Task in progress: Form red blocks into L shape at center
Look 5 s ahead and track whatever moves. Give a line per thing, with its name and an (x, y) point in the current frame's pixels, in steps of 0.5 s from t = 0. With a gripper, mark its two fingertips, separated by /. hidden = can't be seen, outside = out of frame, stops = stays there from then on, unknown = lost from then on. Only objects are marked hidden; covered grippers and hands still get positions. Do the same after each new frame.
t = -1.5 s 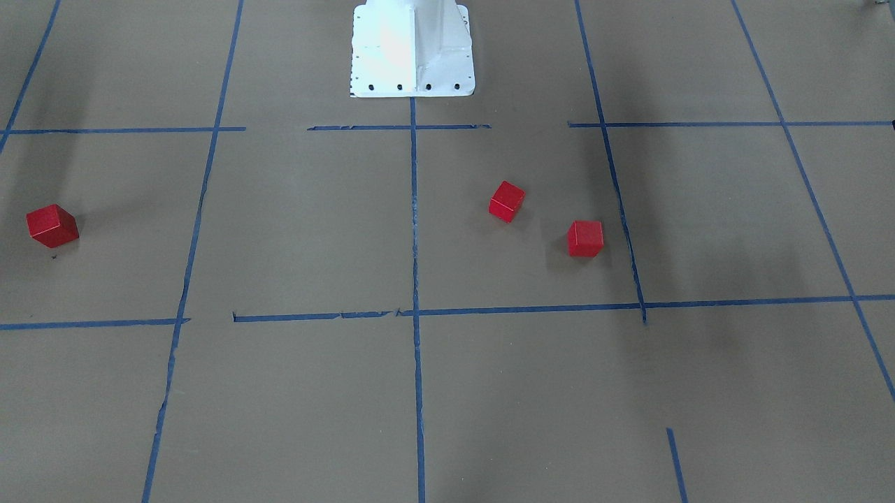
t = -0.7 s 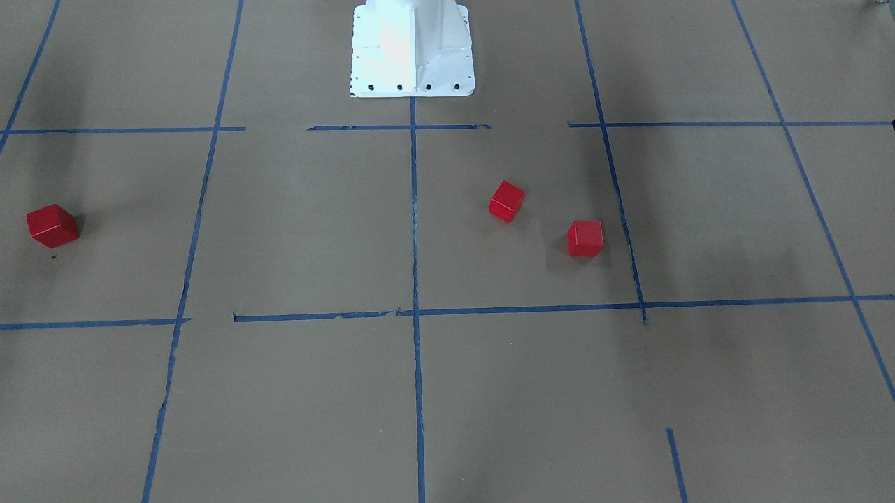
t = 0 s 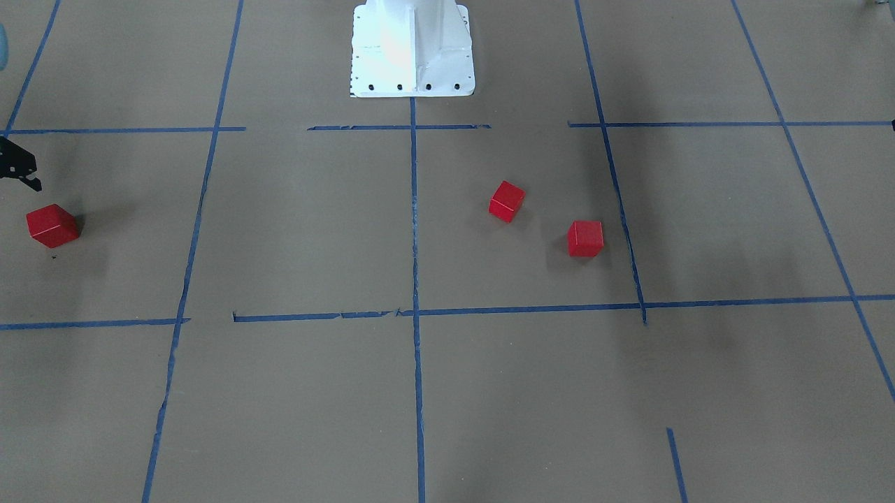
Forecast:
red block: (53, 226) (54, 227) (54, 227) (54, 228) (111, 227) (172, 226) (240, 223) (334, 216) (411, 211) (417, 209) (418, 208)
robot's right gripper: (38, 188)/outside (58, 202)/(5, 221) (70, 217)/(18, 236) (76, 221)/(25, 240) (71, 224)/(41, 235) (135, 224)/(104, 235) (262, 220)/(233, 226) (371, 212)/(342, 213) (431, 215)/(403, 214) (437, 215)/(410, 215) (430, 211)/(403, 211)

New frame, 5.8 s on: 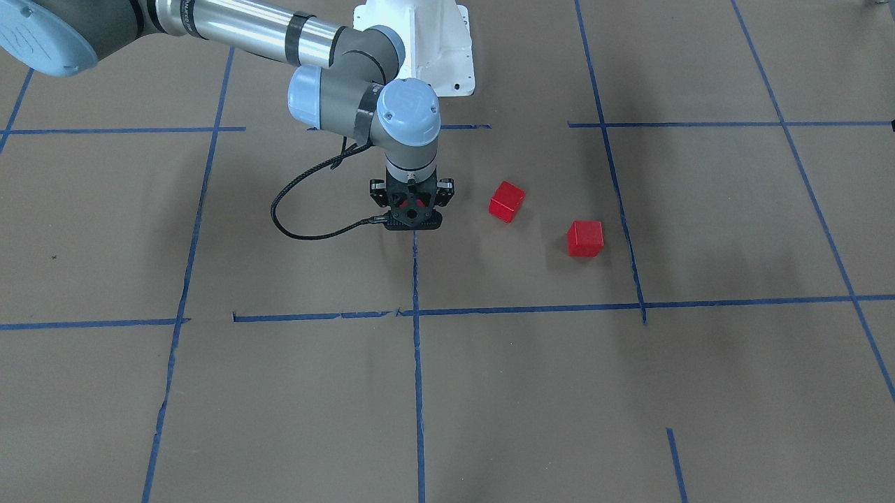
robot's left gripper: outside outside outside outside outside outside (882, 191)/(824, 166) (754, 208)/(704, 175) (596, 200)/(551, 174) (538, 190)/(494, 171) (535, 198)/(491, 180)
robot's right gripper: (427, 211)/(400, 211) (429, 209)/(397, 210) (438, 205)/(394, 206) (420, 208)/(365, 210) (269, 268)/(203, 277) (23, 275)/outside outside outside stops

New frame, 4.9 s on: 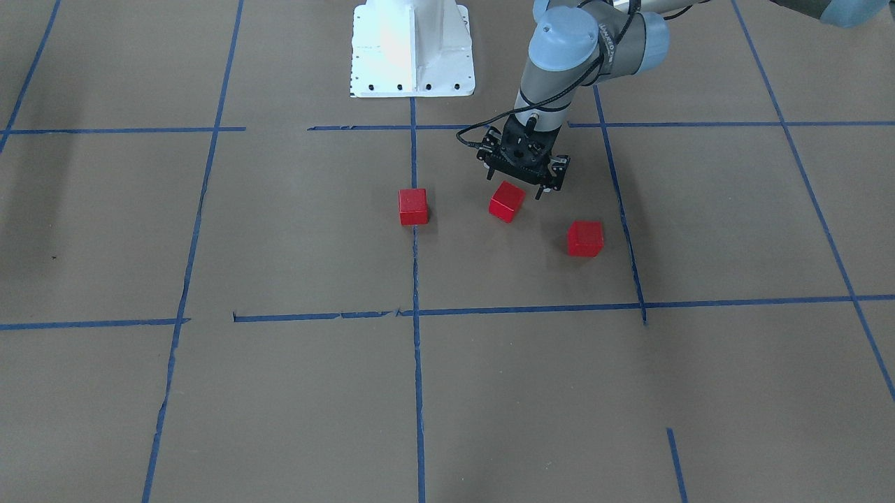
red block: (506, 201) (506, 202) (505, 202) (504, 203) (502, 204) (494, 209) (465, 222) (437, 234) (426, 234) (417, 232) (416, 232)
robot's left gripper: (536, 197)/(492, 179) (532, 204)/(488, 187) (529, 207)/(487, 190) (522, 212)/(485, 197) (517, 212)/(487, 200) (511, 216)/(485, 209) (474, 233)/(447, 232) (449, 242)/(421, 244) (433, 235)/(406, 237) stops

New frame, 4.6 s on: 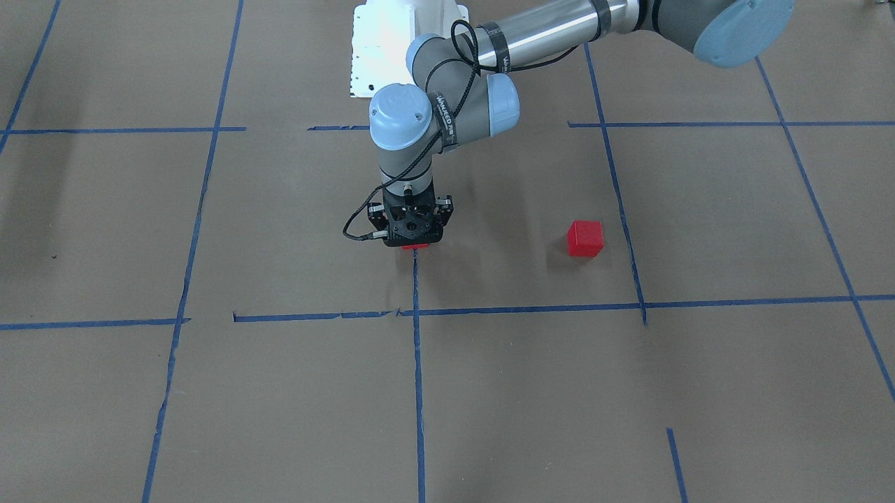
robot's left gripper: (427, 236)/(400, 239) (427, 237)/(399, 240) (429, 237)/(402, 240) (430, 237)/(403, 240) (429, 236)/(402, 239) (429, 235)/(402, 238) (428, 235)/(401, 237) (428, 234)/(401, 237) (429, 234)/(402, 237) (437, 227)/(391, 231) (478, 223)/(428, 225)

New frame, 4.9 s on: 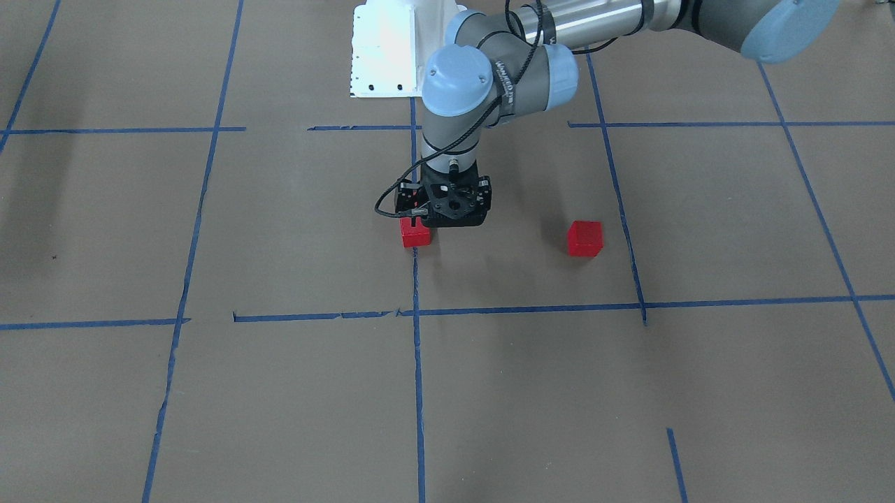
red block: (585, 239) (585, 239) (585, 239) (585, 239) (585, 239) (585, 239) (585, 239) (583, 238) (571, 234) (528, 223) (491, 213)
robot's left gripper: (466, 223)/(416, 225) (561, 236)/(510, 235) (612, 241)/(561, 242) (612, 242)/(563, 243) (612, 241)/(564, 242) (608, 239)/(561, 240) (608, 240)/(563, 242) (598, 243)/(570, 244) (587, 237)/(559, 240) (549, 220)/(528, 235) (499, 202)/(490, 225)

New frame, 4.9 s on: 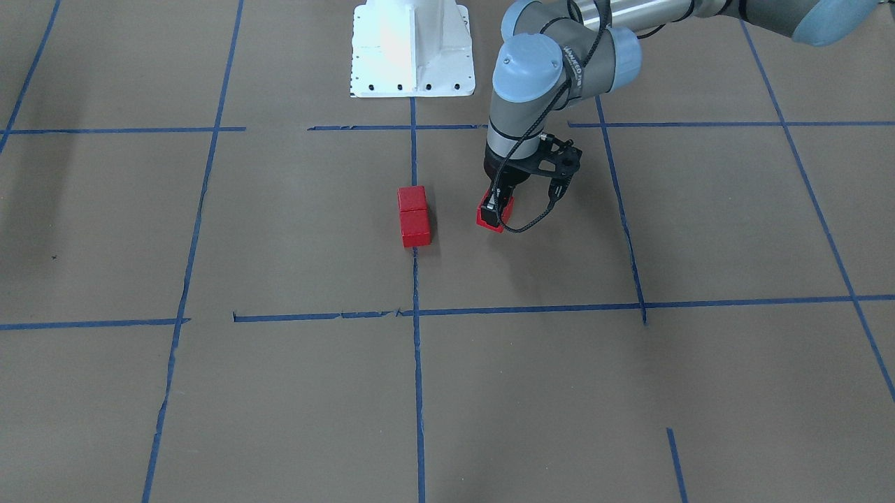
red block: (494, 212) (479, 217) (463, 222) (448, 226) (447, 228) (447, 229) (447, 230) (446, 228) stops
robot's left gripper: (504, 204)/(493, 226) (467, 212)/(464, 237) (453, 214)/(452, 239) (452, 215)/(453, 240) (451, 216)/(455, 241) (450, 219)/(454, 243) (448, 220)/(452, 244) (448, 218)/(452, 242) (446, 215)/(450, 239) (445, 214)/(449, 237) (444, 204)/(449, 241)

